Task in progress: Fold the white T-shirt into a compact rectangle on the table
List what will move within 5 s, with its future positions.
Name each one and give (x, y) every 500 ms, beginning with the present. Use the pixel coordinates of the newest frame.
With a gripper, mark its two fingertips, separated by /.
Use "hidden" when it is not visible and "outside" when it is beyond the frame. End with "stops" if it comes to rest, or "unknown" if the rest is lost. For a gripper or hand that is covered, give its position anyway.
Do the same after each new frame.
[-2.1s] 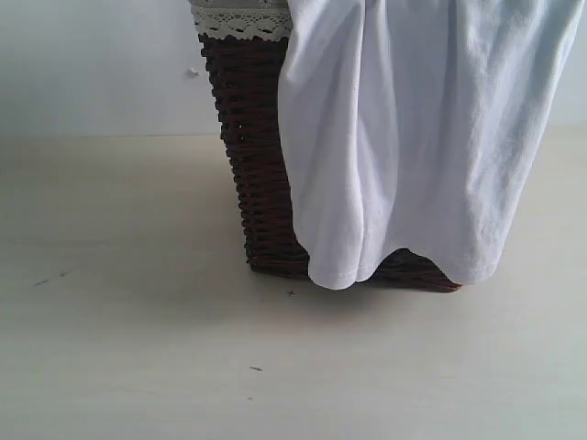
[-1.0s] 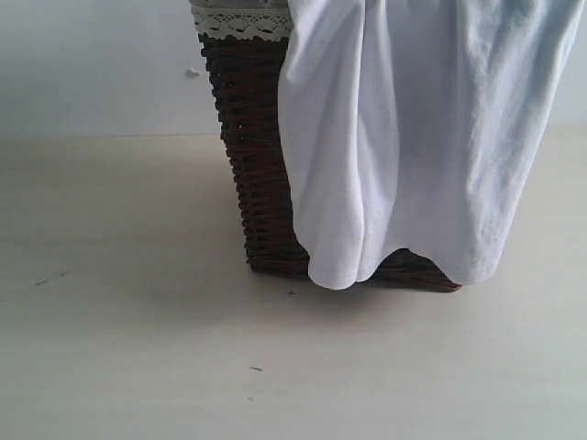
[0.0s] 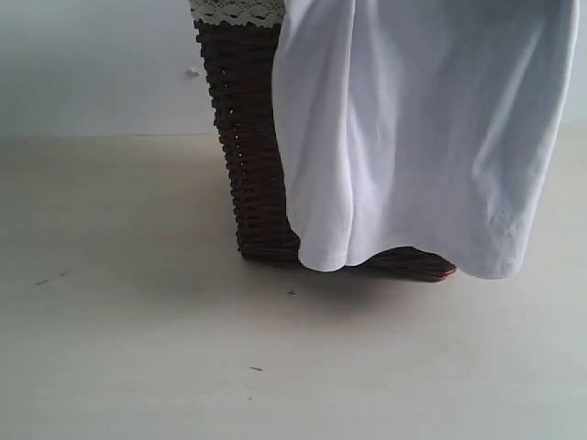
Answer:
white T-shirt with red lettering: (422, 117) hidden hidden (533, 56) (403, 152) (465, 243) (417, 282) (363, 304) (342, 378) (339, 381) (337, 382)
robot's right gripper: outside outside outside outside outside outside outside (427, 185)/(430, 188) (496, 233)/(518, 226) (410, 244)/(426, 229) outside/(278, 410)

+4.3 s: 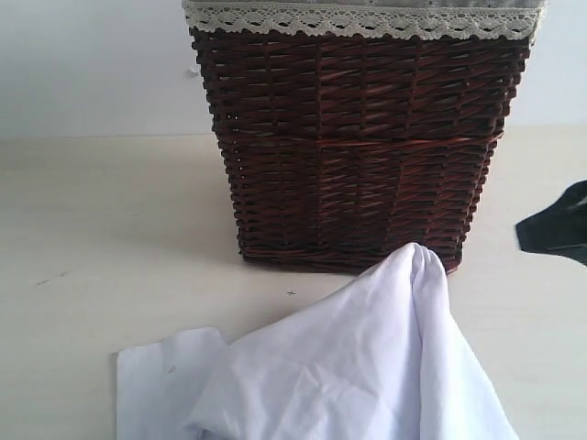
white T-shirt with red lettering: (339, 380) (338, 381) (336, 382) (335, 383) (308, 380) (282, 378) (263, 374) (261, 361) (265, 354) (268, 352) (268, 348)
robot's left gripper: outside outside outside outside outside outside outside outside outside (86, 413)/(89, 425) (77, 393)/(84, 399)
robot's right gripper: (514, 237)/(552, 230) (297, 396)/(317, 325) outside outside/(337, 432) (353, 353)/(355, 346) (243, 284)/(248, 279) (211, 280)/(215, 275) (211, 256)/(215, 251) (230, 237)/(234, 233) (237, 230)/(241, 225) (220, 227)/(224, 223)

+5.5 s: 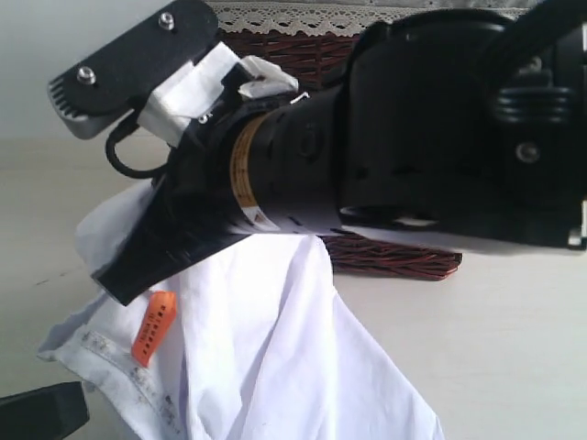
white T-shirt with red lettering: (238, 335) (197, 335) (192, 343) (187, 352) (182, 357) (179, 357) (179, 357) (177, 357) (174, 357) (174, 357) (189, 340)
robot's left gripper: (80, 397)/(85, 399) (63, 362)/(74, 356) (41, 318)/(43, 317) outside (50, 258)/(51, 257) (49, 258)/(50, 257) (47, 259)/(49, 258) (20, 281)/(22, 280) outside outside outside
robot's right gripper: (165, 192)/(169, 188) (113, 196)/(119, 193) (120, 201)/(128, 196) (246, 245)/(302, 193) outside outside outside (188, 362)/(191, 357) outside outside (218, 255)/(218, 254)

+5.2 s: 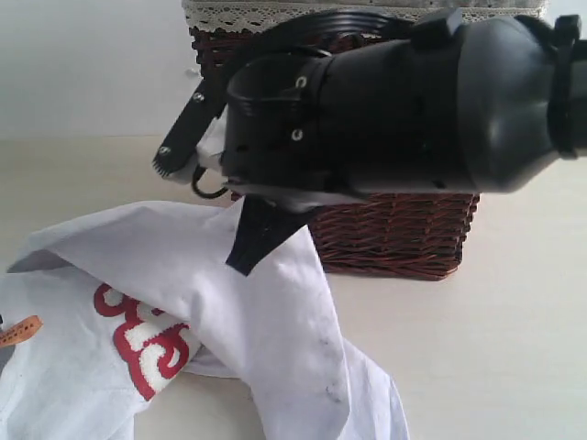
white T-shirt with red lettering: (197, 330) (240, 307) (238, 314) (234, 323) (234, 323) (234, 323) (234, 323) (233, 323) (232, 323) (232, 330) (233, 343)
dark brown wicker basket: (359, 130) (371, 103) (380, 102) stops
robot's left gripper: outside outside outside outside/(28, 299) (77, 362)/(97, 373) (41, 254)/(65, 256) (130, 414)/(146, 434) (129, 396)/(164, 429) (136, 423)/outside (128, 438)/outside outside
robot's right gripper: (293, 193)/(294, 193) (365, 125)/(366, 124) (357, 117)/(386, 96) (336, 280)/(338, 279) (321, 272)/(321, 272) (320, 268)/(321, 268) (343, 255)/(343, 255) (355, 258)/(355, 257) stops

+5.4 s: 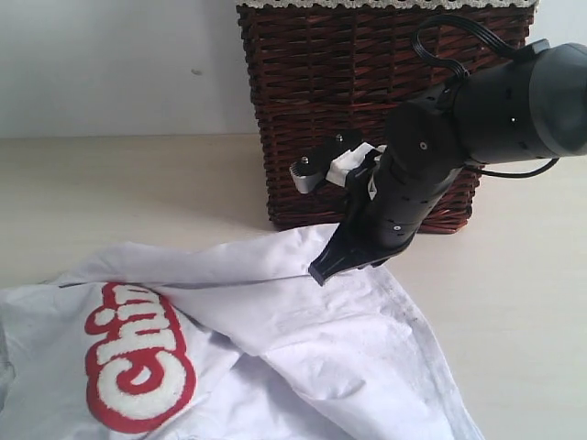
white T-shirt with red lettering: (234, 353) (234, 367) (234, 367) (234, 367) (217, 366) (169, 362) (179, 362) (191, 361) (202, 360) (211, 348) (217, 348)
dark brown wicker basket: (380, 104) (380, 104) (380, 104) (380, 104) (380, 104) (380, 104) (380, 104) (380, 104) (380, 104) (382, 100) (400, 93)
robot's left gripper: outside outside (3, 373)/(40, 421) outside outside outside outside (65, 403)/(108, 419) (56, 391)/(105, 405) (60, 380)/(108, 393) (55, 393)/(103, 407)
robot's right gripper: (356, 260)/(356, 260) (356, 259)/(356, 259) (335, 288)/(345, 272) (347, 304)/(358, 288) (345, 274)/(356, 258) (336, 273)/(349, 253) (257, 272)/(261, 238) (280, 299)/(277, 255) (300, 278)/(295, 245) (263, 184)/(264, 180) (266, 178)/(281, 150)

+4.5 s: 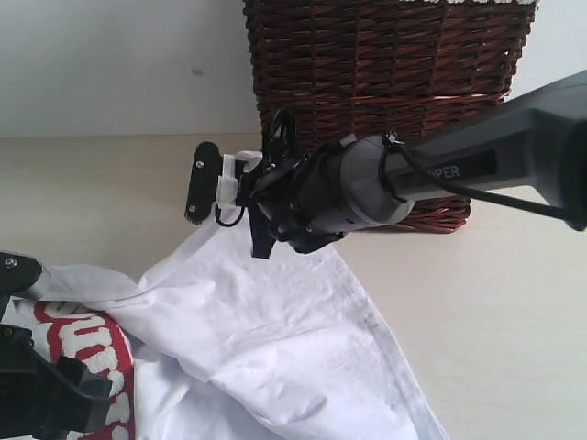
white T-shirt with red lettering: (211, 348) (217, 348) (217, 348) (217, 348) (220, 351) (228, 357) (234, 362) (228, 355) (225, 346) (228, 346) (231, 346)
dark brown wicker basket: (382, 100) (400, 93) (396, 101) stops
robot's left gripper: (60, 380)/(108, 393) (55, 393)/(103, 407) (65, 388)/(110, 401) outside outside outside outside (119, 316)/(120, 316) (146, 257)/(146, 257) (152, 396)/(153, 397) outside
robot's right gripper: (263, 184)/(264, 180) (266, 178)/(281, 150) (251, 185)/(264, 165) (281, 193)/(281, 192) (304, 163)/(304, 163) (317, 204)/(317, 204) (356, 274)/(356, 274) (369, 232)/(370, 232) (366, 240)/(366, 240) (391, 316)/(391, 315) (388, 324)/(388, 323)

